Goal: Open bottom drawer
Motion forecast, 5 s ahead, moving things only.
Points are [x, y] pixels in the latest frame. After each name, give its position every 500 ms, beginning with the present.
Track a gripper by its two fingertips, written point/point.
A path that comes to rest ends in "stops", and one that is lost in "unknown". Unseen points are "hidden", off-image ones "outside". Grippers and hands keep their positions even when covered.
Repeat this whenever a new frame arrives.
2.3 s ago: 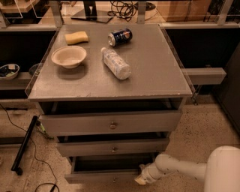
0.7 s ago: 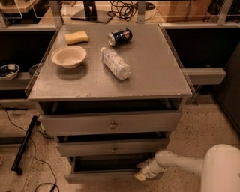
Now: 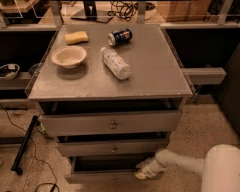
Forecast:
robot gripper: [135, 174]/[136, 167] [135, 173]/[135, 170] [134, 173]/[135, 171] [136, 176]/[137, 174] [138, 178]/[138, 176] [136, 182]/[139, 173] [135, 187]/[139, 170] [137, 190]/[144, 163] [138, 190]/[145, 164] stops

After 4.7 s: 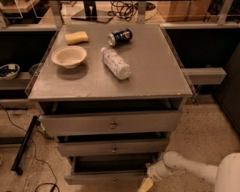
robot gripper: [138, 190]/[146, 165] [138, 190]/[145, 165] [137, 190]/[144, 166] [136, 189]/[143, 167] [138, 183]/[143, 168] [138, 182]/[143, 168] [139, 181]/[143, 168] [139, 180]/[143, 168] [140, 179]/[142, 168] [139, 177]/[142, 168] [139, 176]/[141, 168]

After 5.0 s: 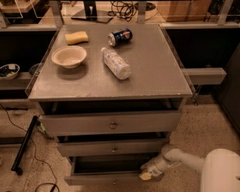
robot gripper: [139, 176]/[141, 168] [139, 175]/[141, 168] [139, 174]/[140, 168] [139, 175]/[140, 168] [138, 180]/[140, 168] [139, 185]/[142, 165] [140, 187]/[144, 161] [140, 188]/[144, 163] [140, 190]/[144, 165] [141, 190]/[145, 166] [143, 190]/[147, 167]

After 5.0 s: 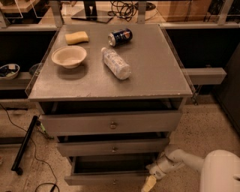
robot gripper: [143, 190]/[147, 167] [143, 190]/[147, 167] [144, 190]/[147, 167] [145, 190]/[148, 168] [146, 190]/[149, 168] [147, 190]/[149, 169] [147, 190]/[149, 169] [147, 190]/[149, 169] [147, 190]/[149, 169] [149, 190]/[150, 170] [151, 190]/[150, 171]

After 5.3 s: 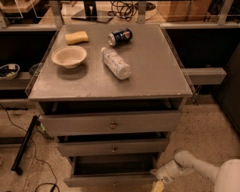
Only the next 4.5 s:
robot gripper: [153, 190]/[150, 172] [153, 190]/[150, 172] [154, 190]/[150, 172] [149, 190]/[149, 172] [147, 186]/[149, 172] [147, 184]/[149, 172] [147, 184]/[149, 172] [147, 185]/[149, 172] [147, 186]/[149, 172] [151, 190]/[149, 172]

